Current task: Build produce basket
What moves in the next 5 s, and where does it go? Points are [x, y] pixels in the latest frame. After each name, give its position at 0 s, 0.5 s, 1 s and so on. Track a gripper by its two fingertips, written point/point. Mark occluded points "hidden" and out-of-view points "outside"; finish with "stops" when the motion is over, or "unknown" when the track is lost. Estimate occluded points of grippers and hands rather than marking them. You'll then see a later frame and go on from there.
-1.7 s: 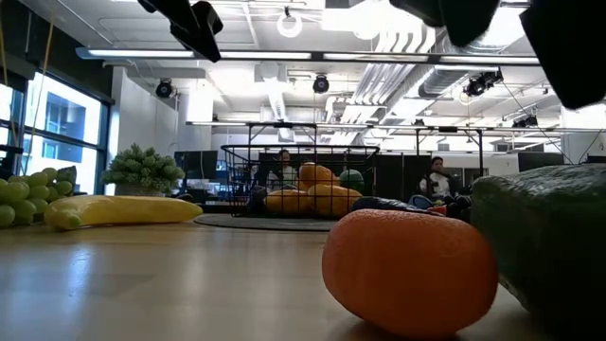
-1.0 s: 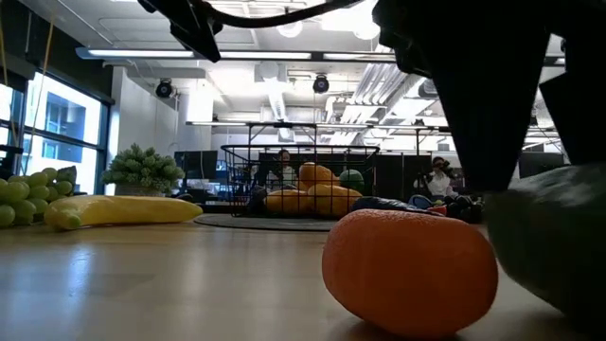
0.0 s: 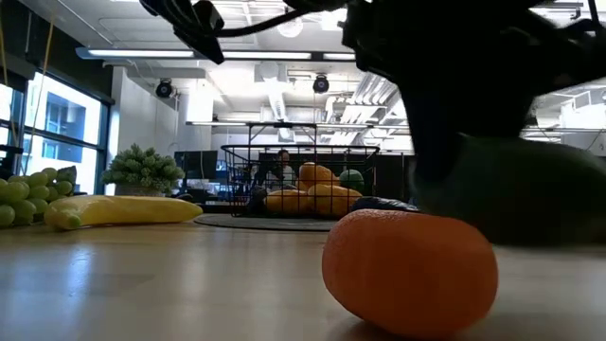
dark green avocado: [516, 191] [455, 162] [394, 132] [343, 113] [336, 136] [329, 158] [327, 172] stops
robot's left gripper: [223, 64]/[206, 45] [229, 68]/[220, 60] [230, 69]/[225, 62] [237, 74]/[241, 66] [253, 69]/[262, 60] [254, 71]/[262, 61] [251, 73]/[262, 61] [254, 67]/[259, 51] [208, 81]/[198, 66] [179, 79]/[163, 62] [155, 119]/[143, 112]
robot's right gripper: [439, 179]/[475, 189] [358, 103]/[377, 110] [342, 91]/[354, 95] [336, 104]/[343, 106] [319, 119]/[325, 121] [319, 151]/[325, 152] [325, 144]/[335, 147] [327, 107]/[340, 115] [329, 91]/[346, 100] [375, 93]/[394, 95] [414, 88]/[427, 85]

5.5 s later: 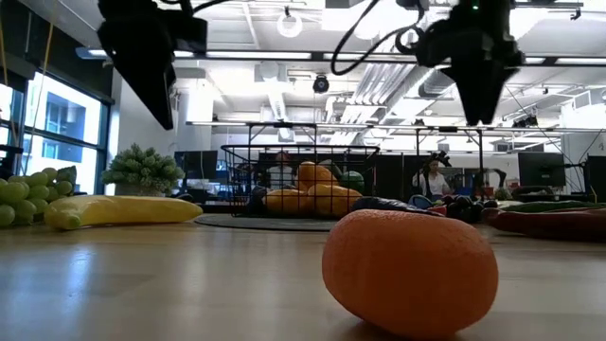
reddish sweet potato: [557, 224] [557, 224] [557, 224] [558, 224] [531, 204] [462, 166] [353, 100] [312, 68] [298, 97] [284, 127] [277, 180]
robot's left gripper: [170, 130]/[167, 127] [188, 132]/[192, 128] [190, 134]/[196, 131] [191, 135]/[198, 133] [197, 133]/[205, 130] [199, 133]/[206, 128] [197, 134]/[208, 127] [196, 134]/[211, 127] [177, 139]/[195, 133] [155, 142]/[175, 135] [155, 143]/[174, 135]
robot's right gripper: [472, 126]/[485, 124] [506, 159]/[519, 164] [528, 199]/[541, 203] [559, 227]/[571, 231] [540, 217]/[545, 219] [446, 163]/[452, 167] [345, 94]/[349, 100] [308, 60]/[311, 66] [281, 95]/[284, 98] [273, 124]/[276, 127] [274, 134]/[281, 141]

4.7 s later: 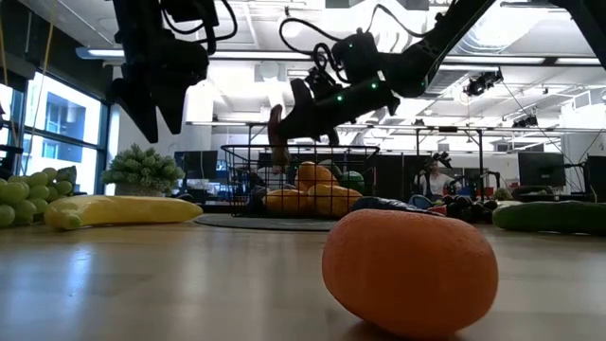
reddish sweet potato: [278, 138] [276, 207] stops
yellow banana: [121, 211] [121, 211] [121, 211] [121, 211] [121, 211] [121, 211] [138, 198] [190, 151] [241, 88] [253, 87] [262, 123]
robot's left gripper: [155, 142]/[175, 135] [153, 142]/[171, 133] [143, 147]/[157, 139] [124, 185]/[141, 181] [111, 209]/[130, 207] [112, 224]/[128, 223] [135, 214]/[142, 213] [194, 167]/[201, 163] [242, 100]/[248, 95] [251, 88]/[257, 85] [264, 130]/[269, 130]
robot's right gripper: [274, 131]/[278, 135] [272, 134]/[281, 142] [271, 127]/[281, 134] [274, 108]/[284, 116] [274, 100]/[284, 108] [274, 100]/[284, 108] [281, 97]/[291, 105] [301, 92]/[310, 100] [304, 93]/[314, 101] [313, 99]/[326, 105] [322, 104]/[336, 109]

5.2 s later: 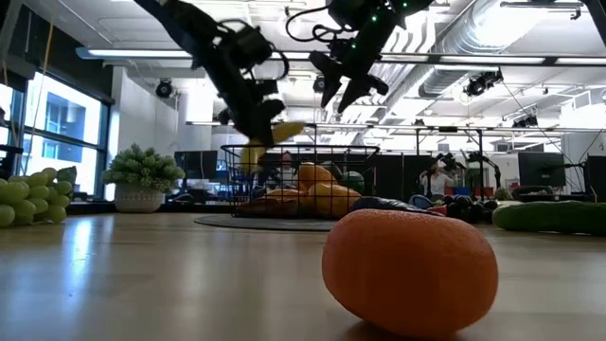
yellow banana: [266, 143] [265, 161] [261, 180] [259, 189] stops
green cucumber: [559, 217] [559, 217] [559, 217] [559, 217] [559, 217] [559, 217] [559, 217] [559, 217] [560, 217] [556, 214] [510, 185]
robot's left gripper: [265, 145]/[270, 146] [261, 162]/[267, 164] [258, 161]/[267, 165] [260, 138]/[268, 141] [252, 114]/[259, 114] [241, 140]/[248, 137] [244, 122]/[253, 118] [236, 108]/[245, 102] [221, 99]/[231, 90] [198, 107]/[206, 100] [168, 144]/[174, 141]
robot's right gripper: [324, 106]/[338, 111] [335, 115]/[350, 119] [359, 100]/[375, 103] [384, 92]/[401, 95] [421, 113]/[439, 113] [469, 129]/[491, 130] [526, 150]/[546, 154] [570, 189]/[587, 189] [572, 218]/[586, 217] [583, 224]/[590, 224] [505, 189]/[514, 195]

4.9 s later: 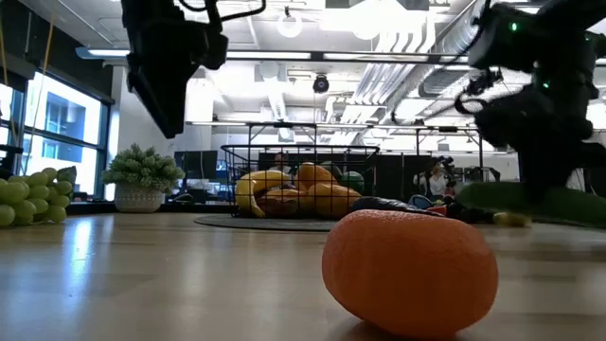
green cucumber: [536, 202] [428, 120] [379, 66] [362, 65] [332, 93] [301, 122] [283, 146] [282, 164] [281, 178] stops
robot's left gripper: [173, 139]/[180, 136] [159, 143]/[167, 136] [159, 120]/[169, 111] [144, 127]/[154, 118] [127, 132]/[139, 124] [127, 132]/[138, 125] [126, 132]/[138, 124] [126, 132]/[138, 125] [111, 133]/[123, 127] [64, 128]/[92, 126] [26, 151]/[66, 155]
robot's right gripper: [533, 204]/[542, 208] [409, 114]/[415, 125] [375, 65]/[377, 75] [359, 50]/[362, 58] [306, 69]/[311, 76] [275, 113]/[281, 119] [280, 143]/[287, 148] [282, 145]/[296, 156] [289, 127]/[302, 140] [304, 97]/[317, 109] [317, 96]/[329, 107]

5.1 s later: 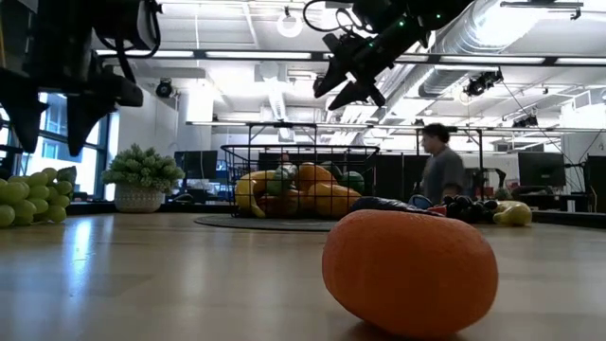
bunch of green grapes: [30, 198] [30, 198] [33, 200] [100, 166] [166, 132] [233, 99] [270, 103] [302, 109] [311, 122] [316, 129] [323, 134]
robot's left gripper: [28, 153]/[68, 156] [19, 178]/[60, 187] [10, 209]/[49, 225] [36, 211]/[49, 216] [150, 171]/[156, 169] [235, 114]/[239, 111] [282, 100]/[285, 97] [310, 118]/[312, 116] [313, 130]/[316, 128] [317, 131]/[326, 128] [316, 131]/[330, 123]
robot's right gripper: [317, 96]/[328, 108] [318, 99]/[329, 110] [319, 101]/[330, 112] [322, 96]/[332, 107] [335, 82]/[347, 92] [337, 83]/[349, 95] [344, 89]/[358, 98] [349, 94]/[364, 103] [350, 96]/[365, 105] [351, 98]/[367, 107] [354, 100]/[369, 109]

